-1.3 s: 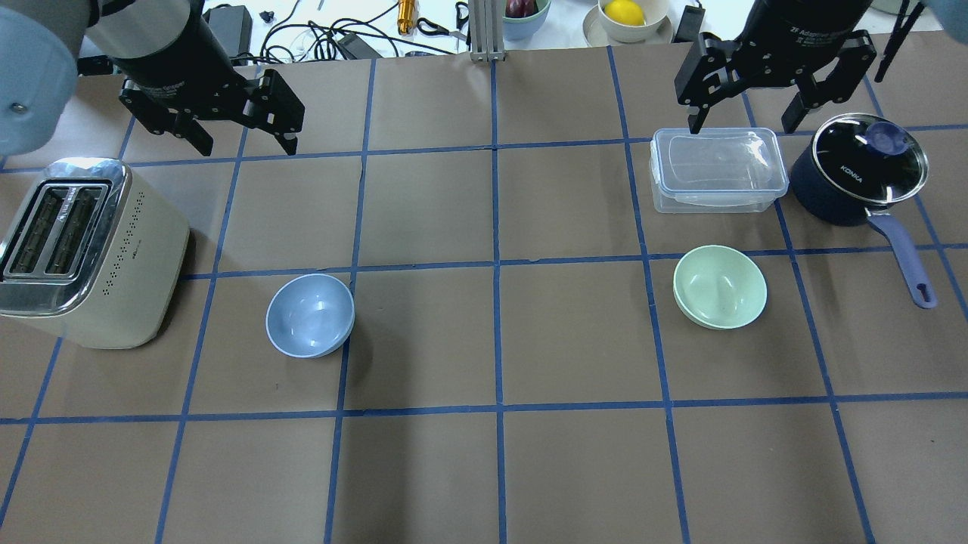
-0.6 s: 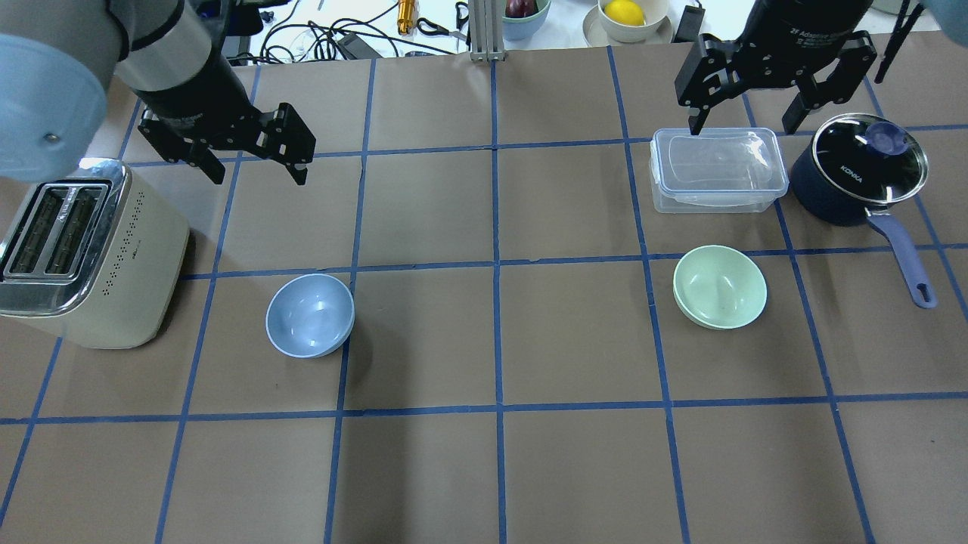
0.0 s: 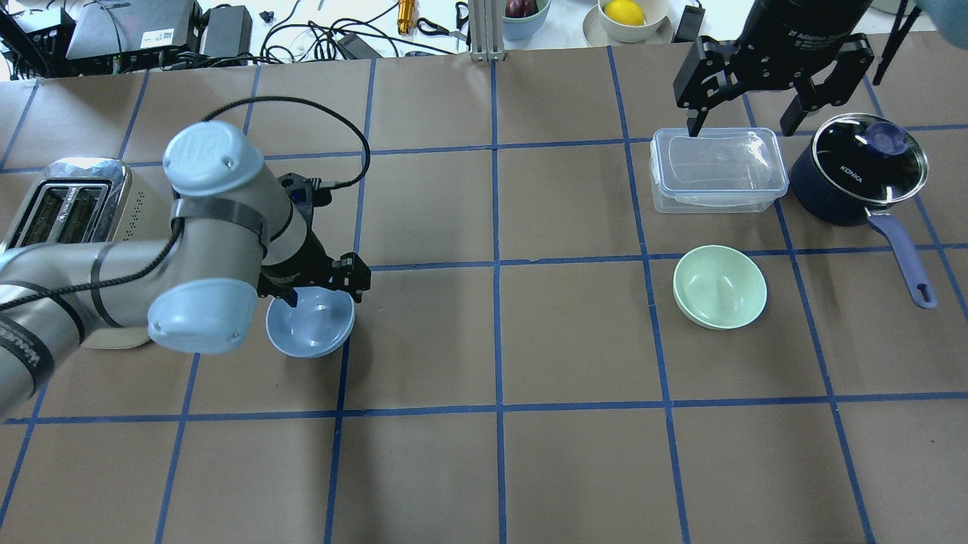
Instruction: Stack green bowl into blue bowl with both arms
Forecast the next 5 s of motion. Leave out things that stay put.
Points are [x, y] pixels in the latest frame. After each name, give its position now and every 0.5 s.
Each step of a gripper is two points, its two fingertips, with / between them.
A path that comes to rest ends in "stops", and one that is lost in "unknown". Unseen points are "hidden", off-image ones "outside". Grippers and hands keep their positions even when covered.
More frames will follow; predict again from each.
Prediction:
blue bowl: [310, 314] [310, 314] [318, 307] [369, 285] [457, 260] [487, 262] stops
green bowl: [720, 286] [720, 286] [720, 286] [720, 286] [720, 286] [720, 286] [722, 287] [725, 288] [726, 286] [681, 244] [589, 232]
robot's left gripper: [298, 299]/[356, 295] [315, 327]/[368, 324] [343, 324]/[362, 325] [404, 277]/[407, 277] [501, 254]/[504, 253] [523, 258]/[526, 257] [494, 238]/[535, 233] [383, 174]/[442, 170] [229, 147]/[300, 148] [184, 141]/[262, 142] [190, 134]/[267, 134]
robot's right gripper: [694, 130]/[780, 131] [693, 131]/[779, 131] [690, 126]/[776, 126] [684, 125]/[769, 124] [688, 145]/[769, 139] [717, 211]/[785, 207] [729, 274]/[788, 270] [743, 300]/[782, 299] [758, 293]/[764, 293] [726, 247]/[730, 247] [628, 239]/[631, 240]

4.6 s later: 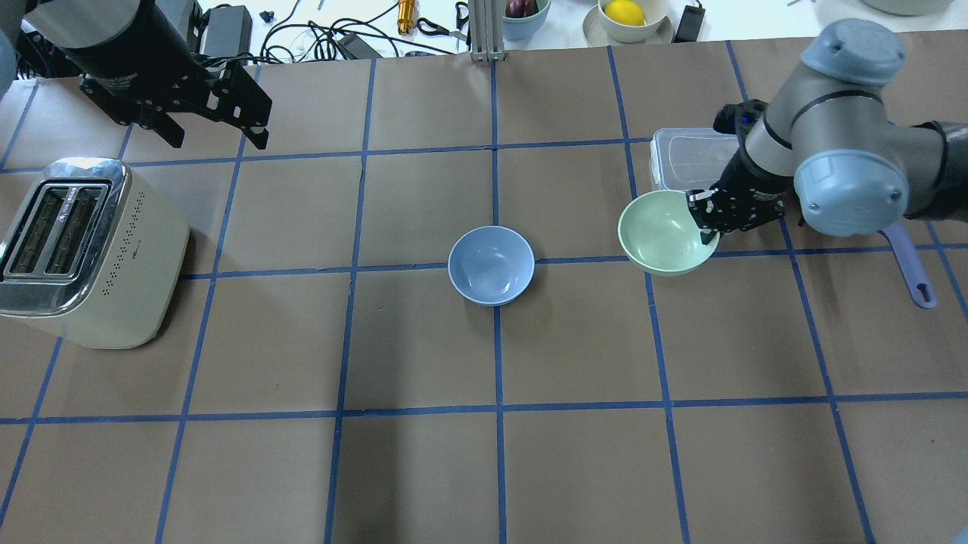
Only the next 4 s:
green bowl: [667, 231] [561, 232] [499, 238] [492, 253] stops
robot's right gripper: [705, 240]/[708, 240] [599, 240]/[602, 241] [537, 248]/[540, 249] [530, 256]/[535, 257] [520, 236]/[568, 244] [565, 183]/[630, 193] [663, 135]/[740, 137] [722, 135]/[807, 133] [725, 147]/[810, 145]

